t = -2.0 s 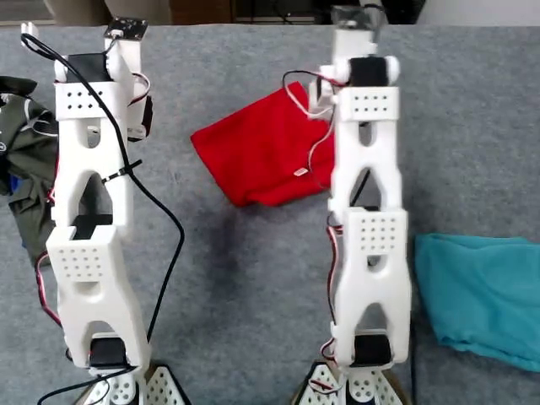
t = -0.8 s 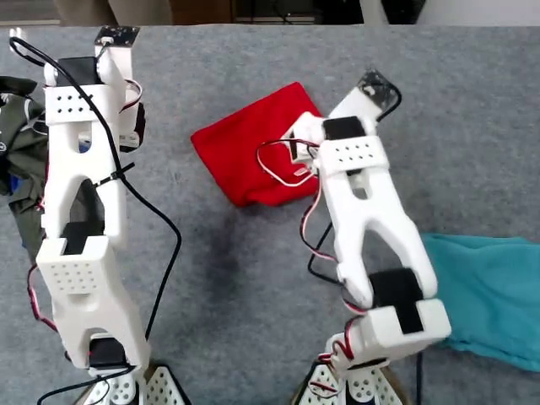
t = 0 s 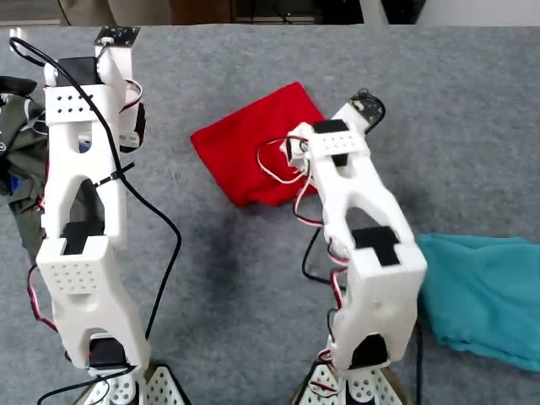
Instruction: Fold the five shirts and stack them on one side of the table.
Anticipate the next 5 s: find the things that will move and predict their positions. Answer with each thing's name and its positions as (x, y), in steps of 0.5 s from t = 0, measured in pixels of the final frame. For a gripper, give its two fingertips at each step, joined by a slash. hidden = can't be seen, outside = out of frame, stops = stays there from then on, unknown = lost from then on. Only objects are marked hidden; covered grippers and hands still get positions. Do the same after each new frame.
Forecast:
folded red shirt: (269, 148) (267, 141) (265, 140) (282, 137) (365, 143) (431, 190) (488, 247) (498, 263) (496, 270) (494, 275) (494, 275)
left gripper: (132, 147)/(121, 147) (132, 147)/(121, 147) (132, 147)/(121, 147) (132, 147)/(121, 147) (132, 147)/(121, 147) (142, 147)/(131, 146) (156, 147)/(145, 145) (148, 146)/(132, 146) (134, 146)/(113, 147) (123, 145)/(97, 148) outside
right gripper: (299, 159)/(321, 170) (302, 147)/(319, 155) (305, 141)/(315, 146) (327, 128)/(335, 132) (397, 121)/(406, 125) outside outside outside outside (462, 205)/(481, 221) (373, 175)/(391, 181)

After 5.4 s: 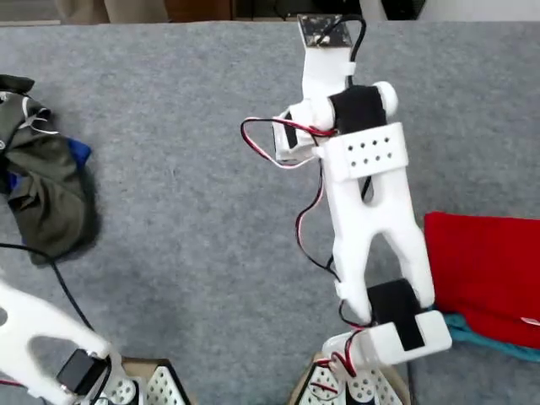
white shirt with black print: hidden hidden hidden (175, 66) (215, 170) (224, 196) stops
left gripper: outside outside outside (120, 19)/(103, 15) (213, 95)/(159, 104) (184, 164)/(128, 169) (148, 198)/(106, 199) (160, 213)/(132, 208) (147, 203)/(125, 199) (122, 162)/(109, 160) (123, 151)/(108, 150)
right gripper: (302, 152)/(319, 149) (303, 153)/(320, 149) (304, 153)/(320, 150) (356, 152)/(375, 154) (370, 172)/(388, 174) (351, 166)/(369, 166) (340, 164)/(356, 164) (342, 197)/(358, 196) (346, 193)/(361, 191) (353, 134)/(366, 135) (363, 120)/(376, 122)

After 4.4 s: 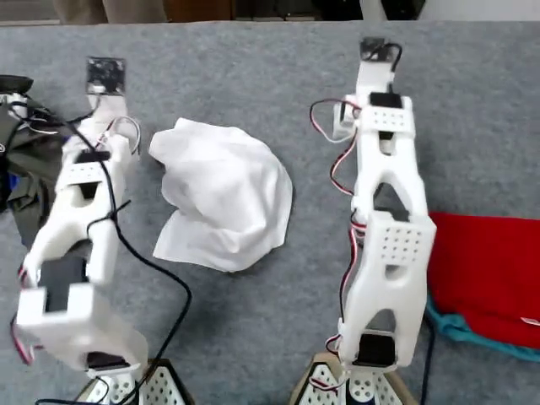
white shirt with black print: (224, 196) (224, 196) (224, 196) (224, 196) (224, 196) (224, 196) (224, 196) (224, 196) (224, 196) (216, 192) (189, 166)
left gripper: (122, 164)/(110, 162) (123, 153)/(108, 152) (123, 143)/(107, 143) (131, 139)/(114, 138) (150, 144)/(134, 143) (154, 153)/(140, 150) (143, 151)/(126, 150) (77, 134)/(52, 142) (9, 217)/(2, 232) (34, 224)/(12, 232) (37, 229)/(15, 235)
right gripper: (351, 137)/(364, 138) (361, 123)/(374, 124) (370, 109)/(384, 111) (375, 113)/(388, 115) (370, 144)/(384, 144) (386, 138)/(399, 138) (377, 122)/(392, 122) (260, 120)/(279, 114) (189, 161)/(207, 151) (193, 148)/(201, 142) (186, 92)/(196, 87)

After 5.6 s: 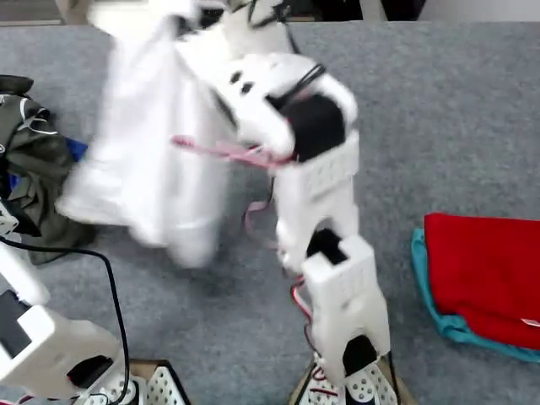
white shirt with black print: (156, 135) (224, 157) (251, 165) (251, 165) (245, 166) (224, 168) (217, 170) (215, 171) stops
left gripper: (40, 235)/(19, 239) (51, 229)/(23, 235) (45, 232)/(20, 238) (32, 240)/(13, 245) (32, 240)/(13, 245) (32, 240)/(13, 245) (61, 222)/(34, 229) (97, 198)/(61, 208) (122, 180)/(83, 193) (104, 183)/(83, 198) (103, 200)/(85, 204)
right gripper: (179, 25)/(189, 20) (227, 81)/(246, 73) (189, 161)/(209, 149) (158, 195)/(174, 181) (160, 181)/(168, 175) (118, 202)/(125, 195) (163, 177)/(174, 171) (230, 140)/(245, 136) (283, 111)/(302, 108) stops

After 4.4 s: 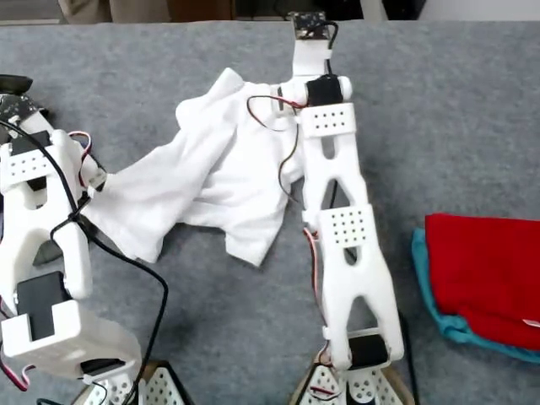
white shirt with black print: (213, 172) (213, 172) (213, 172) (213, 172) (213, 171) (213, 169) (214, 171) (223, 177) (234, 202) (233, 218) (229, 218)
left gripper: (105, 180)/(83, 197) (103, 198)/(84, 202) (106, 207)/(87, 208) (106, 212)/(89, 210) (98, 192)/(91, 193) (106, 186)/(98, 188) (106, 191)/(98, 193) (105, 190)/(96, 192) (105, 191)/(96, 192) (98, 182)/(89, 182) (95, 177)/(87, 177)
right gripper: (283, 111)/(302, 108) (283, 111)/(302, 108) (283, 111)/(302, 108) (283, 111)/(302, 108) (278, 110)/(297, 106) (241, 126)/(260, 119) (243, 129)/(255, 124) (275, 126)/(283, 124) (297, 192)/(306, 189) (310, 195)/(324, 192) (294, 164)/(312, 162)

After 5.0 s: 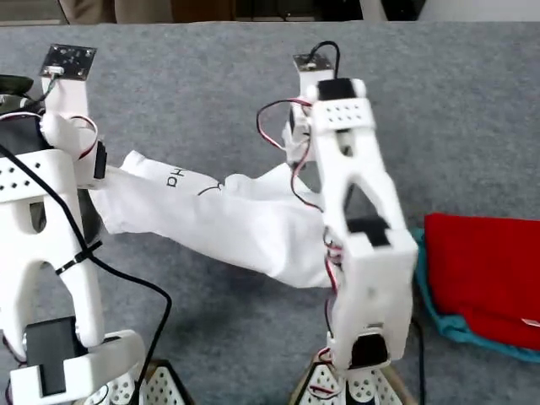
white shirt with black print: (229, 218) (231, 219) (231, 220) (232, 221) (237, 212) (246, 155) (268, 140) (292, 189) (263, 197) (235, 206) (236, 207)
left gripper: (95, 177)/(87, 177) (106, 182)/(98, 181) (106, 182)/(98, 181) (106, 182)/(98, 181) (105, 171)/(97, 171) (84, 108)/(75, 108) (35, 101)/(27, 102) (22, 157)/(17, 160) (67, 148)/(59, 149) (113, 140)/(101, 138) (122, 152)/(108, 151)
right gripper: (294, 164)/(312, 162) (263, 160)/(282, 157) (266, 165)/(284, 161) (276, 167)/(290, 164) (299, 149)/(308, 148) (348, 61)/(358, 61) (447, 56)/(457, 58) (506, 115)/(515, 117) (438, 74)/(454, 72) (370, 34)/(393, 27) (305, 84)/(328, 78)

